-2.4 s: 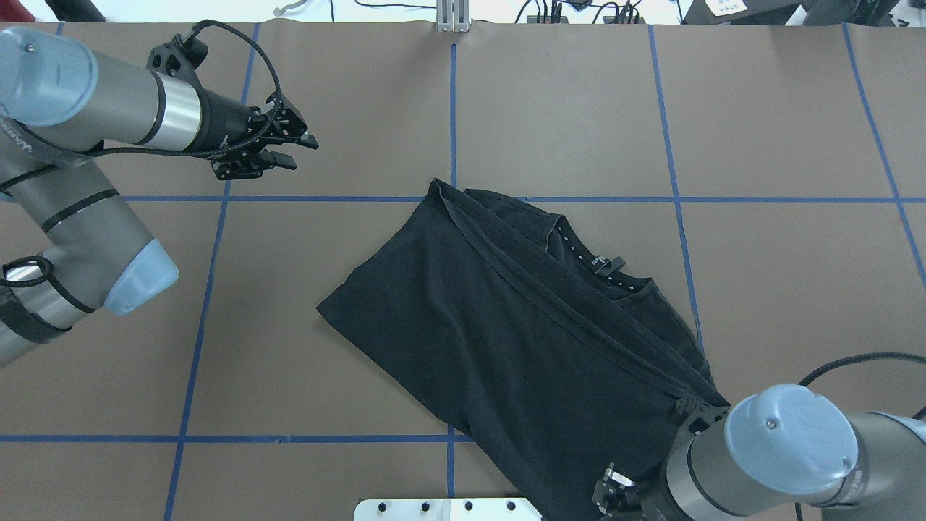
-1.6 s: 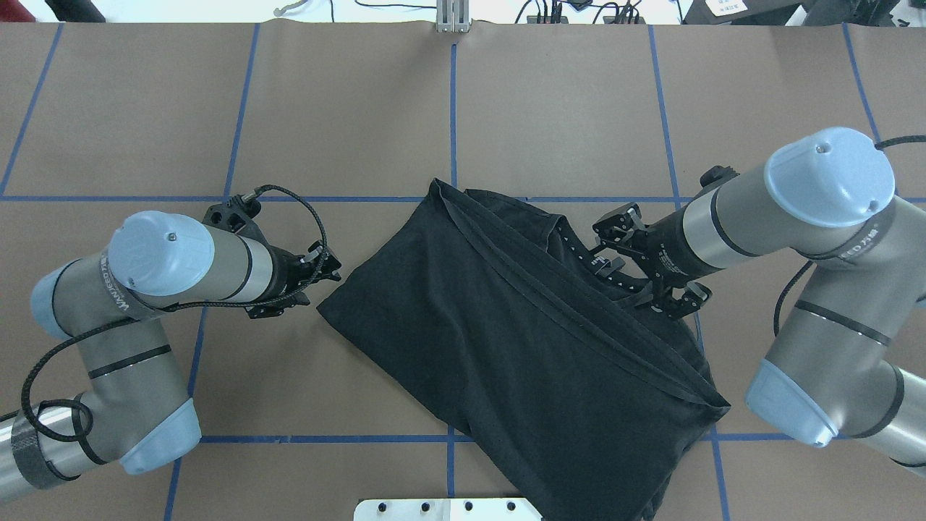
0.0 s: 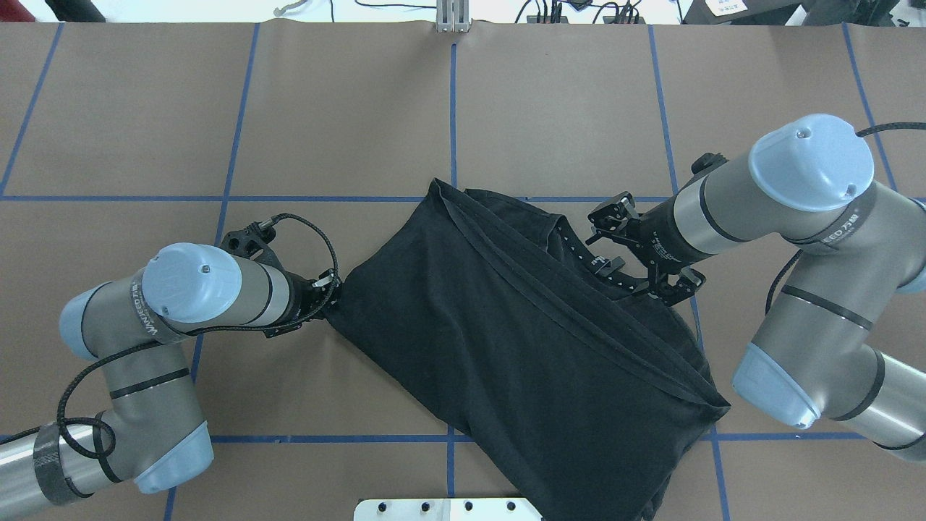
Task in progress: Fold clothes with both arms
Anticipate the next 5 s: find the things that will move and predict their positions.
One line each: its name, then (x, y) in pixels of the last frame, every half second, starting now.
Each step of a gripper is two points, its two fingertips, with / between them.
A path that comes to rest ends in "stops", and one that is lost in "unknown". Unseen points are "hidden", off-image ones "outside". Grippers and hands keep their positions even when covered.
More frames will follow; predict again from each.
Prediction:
black T-shirt: (530, 342) (521, 323) (503, 295) (476, 258) (469, 242) stops
robot's left gripper: (321, 314)/(336, 303) (324, 272)/(325, 272) (337, 166)/(338, 165) (350, 96)/(351, 96) (359, 78)/(360, 78) (313, 88)/(347, 84) (246, 124)/(289, 125) (177, 145)/(225, 149) (153, 156)/(202, 160) stops
robot's right gripper: (592, 243)/(634, 290) (592, 243)/(634, 290) (594, 233)/(636, 281) (599, 218)/(639, 267) (578, 212)/(618, 258) (538, 228)/(582, 269) (511, 282)/(565, 304) (522, 341)/(573, 328) (534, 361)/(562, 341) (534, 370)/(558, 350) (535, 366)/(551, 353)

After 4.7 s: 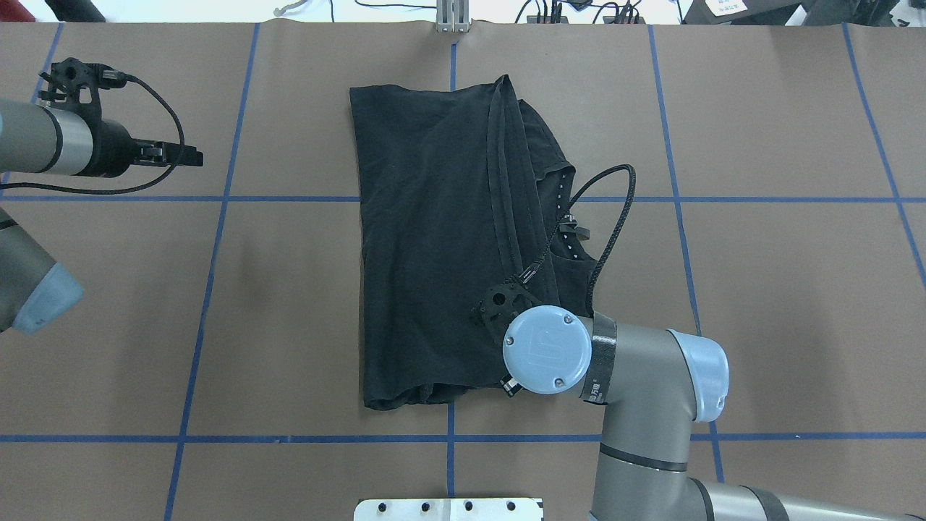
robot's right gripper: (533, 369)/(555, 350) (537, 366)/(550, 354) (541, 361)/(546, 357) (565, 357)/(565, 357) (581, 385)/(581, 385) (578, 380)/(584, 376) (541, 365)/(587, 368) (550, 350)/(590, 374) (558, 347)/(594, 372) (560, 348)/(593, 370) (573, 355)/(581, 360)

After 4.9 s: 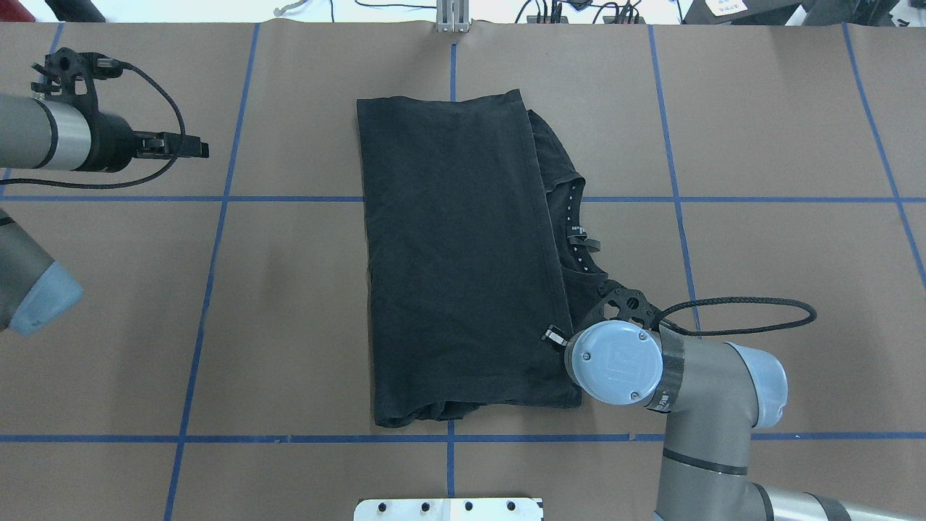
black T-shirt: (475, 258) (475, 258) (475, 258) (477, 262) (481, 268) stops
robot's left gripper: (157, 151)/(206, 152) (158, 151)/(207, 151) (179, 165)/(224, 149) (259, 255)/(297, 219) (320, 367)/(354, 333) (350, 417)/(382, 386) (362, 442)/(390, 415) (369, 448)/(395, 425) (374, 446)/(395, 427) (377, 445)/(396, 428) (389, 430)/(390, 429)
robot's right gripper: (571, 354)/(583, 362) (575, 356)/(576, 357) (579, 355)/(580, 356) (582, 357)/(583, 357) (589, 363)/(590, 364) (590, 374)/(591, 374) stops

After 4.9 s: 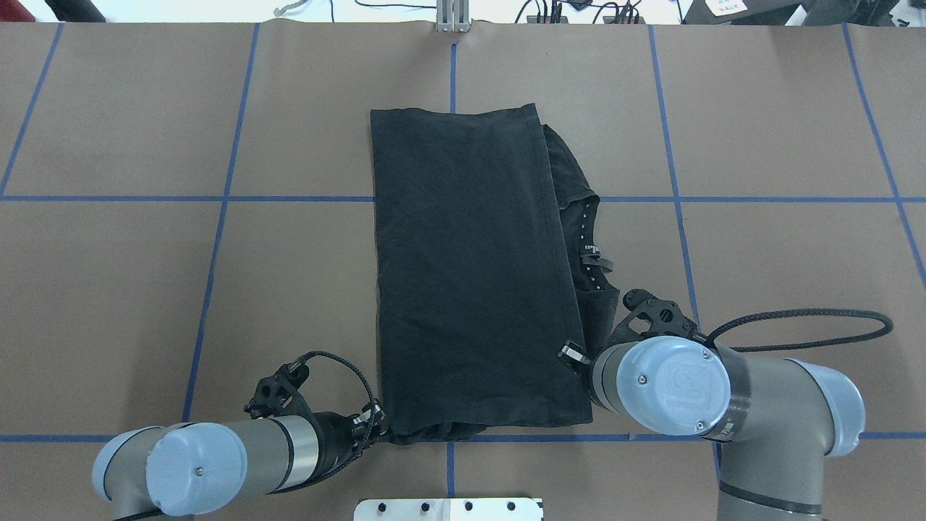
black T-shirt: (485, 274) (486, 274) (488, 283) (489, 279) (488, 253) (488, 228) (479, 208) (473, 200) stops
robot's left gripper: (388, 433)/(391, 430) (392, 424)/(393, 423) (389, 426)/(389, 425) (391, 359)/(391, 358) (377, 238)/(377, 237) (372, 171)/(372, 171) (373, 124)/(373, 124) (328, 76)/(351, 58) (307, 79)/(347, 51) (227, 91)/(277, 85) (59, 103)/(110, 121)
robot's right gripper: (589, 375)/(590, 376) (589, 374)/(590, 375) (600, 381)/(601, 381) (602, 344)/(603, 345) (578, 258)/(579, 259) (572, 203)/(573, 203) (558, 167)/(559, 168) (557, 104)/(583, 119) (569, 92)/(612, 115) (665, 92)/(716, 102) (819, 102)/(872, 104)

